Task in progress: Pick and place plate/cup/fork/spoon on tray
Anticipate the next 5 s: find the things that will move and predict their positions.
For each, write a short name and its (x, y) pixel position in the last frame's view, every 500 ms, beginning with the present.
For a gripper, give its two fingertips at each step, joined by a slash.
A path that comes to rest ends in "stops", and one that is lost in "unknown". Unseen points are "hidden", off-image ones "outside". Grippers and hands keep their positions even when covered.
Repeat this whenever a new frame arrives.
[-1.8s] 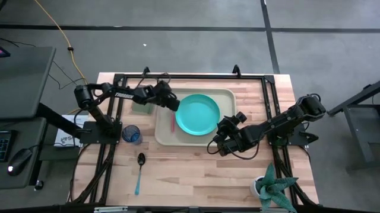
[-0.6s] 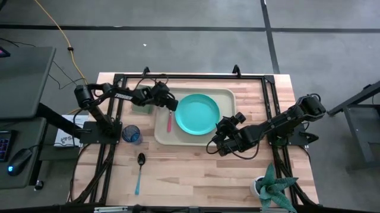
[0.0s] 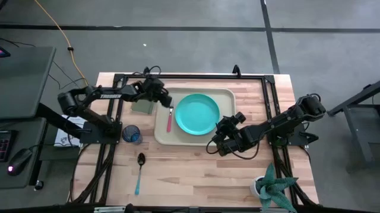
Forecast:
robot's left gripper: (167, 96)/(169, 97) (166, 124)/(166, 124) (167, 127)/(167, 127) (169, 127)/(169, 127) (170, 125)/(170, 125) (164, 128)/(164, 128) (154, 125)/(154, 125) (142, 124)/(143, 130) (139, 124)/(139, 132) (136, 124)/(134, 131) (137, 130)/(137, 132)
robot's right gripper: (216, 123)/(223, 117) (216, 123)/(223, 116) (216, 122)/(223, 116) (216, 122)/(223, 116) (216, 122)/(223, 116) (216, 123)/(223, 116) (208, 125)/(214, 117) stops

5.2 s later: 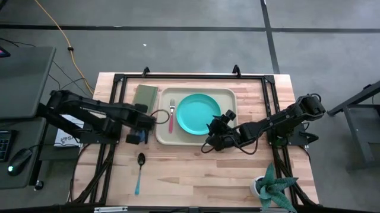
blue translucent cup: (139, 133) (175, 115) (210, 97) (219, 98) (215, 98) (214, 98) (213, 98) (216, 97) (222, 93) stops
robot's left gripper: (142, 126)/(142, 127) (170, 105)/(170, 105) (204, 87)/(204, 87) (215, 92)/(215, 92) (210, 92)/(210, 92) (208, 92)/(208, 92) (209, 92)/(209, 93) (213, 87)/(215, 91) (216, 84)/(218, 88) (204, 82)/(206, 87) (168, 107)/(168, 113)
robot's right gripper: (207, 124)/(213, 117) (208, 123)/(213, 116) (215, 121)/(221, 113) (215, 124)/(221, 116) (216, 126)/(222, 117) (216, 126)/(222, 117) (216, 126)/(222, 117) (216, 126)/(222, 117) (216, 126)/(222, 117) (217, 126)/(223, 117) (214, 126)/(219, 118)

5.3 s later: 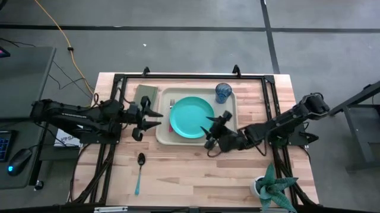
teal-handled spoon: (140, 173) (140, 173) (140, 173) (140, 173) (140, 173) (140, 173) (140, 174) (140, 175) (141, 174) (151, 158) (160, 125)
robot's left gripper: (163, 116)/(161, 122) (164, 116)/(163, 122) (167, 119)/(167, 124) (167, 124)/(167, 129) (144, 148)/(144, 153) (143, 150)/(143, 155) (142, 154)/(142, 159) (143, 156)/(143, 160) (143, 158)/(143, 158) (148, 149)/(148, 149) (164, 111)/(164, 111)

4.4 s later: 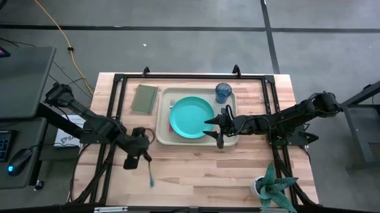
teal-handled spoon: (149, 164) (158, 132) (164, 113) (165, 116) (165, 116) (164, 113) (164, 110) (166, 109) stops
robot's left gripper: (147, 155)/(147, 155) (161, 118)/(161, 118) (160, 104)/(160, 104) (165, 103)/(165, 103) (167, 99)/(167, 99) (168, 97)/(168, 97) (170, 95)/(170, 95) (170, 94)/(170, 94) (170, 94)/(171, 95) (170, 85)/(173, 87) (194, 86)/(196, 88)

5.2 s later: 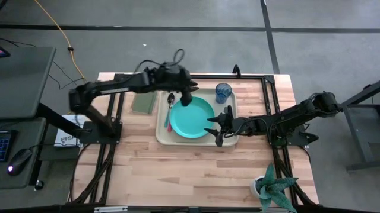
robot's left gripper: (197, 84)/(198, 87) (170, 112)/(170, 116) (153, 119)/(153, 122) (153, 120)/(152, 124) (154, 121)/(153, 125) (142, 116)/(142, 116) (147, 122)/(147, 122) (147, 123)/(147, 123) (148, 123)/(148, 123) (149, 123)/(149, 123) (150, 120)/(150, 120)
robot's right gripper: (204, 128)/(207, 120) (203, 128)/(206, 119) (202, 117)/(205, 108) (202, 118)/(205, 109) (202, 119)/(205, 110) (202, 119)/(205, 110) (202, 120)/(205, 111) (202, 120)/(205, 111) (202, 121)/(205, 112) (203, 121)/(206, 112) (206, 123)/(208, 114)

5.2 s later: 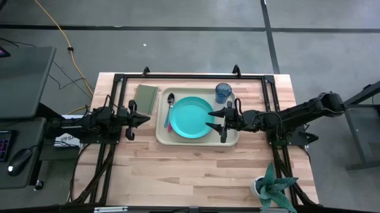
robot's right gripper: (206, 123)/(208, 114) (206, 122)/(208, 114) (220, 114)/(220, 113) (236, 114)/(236, 114) (239, 117)/(239, 117) (240, 118)/(240, 118) (241, 117)/(241, 117) (240, 114)/(240, 114) stops

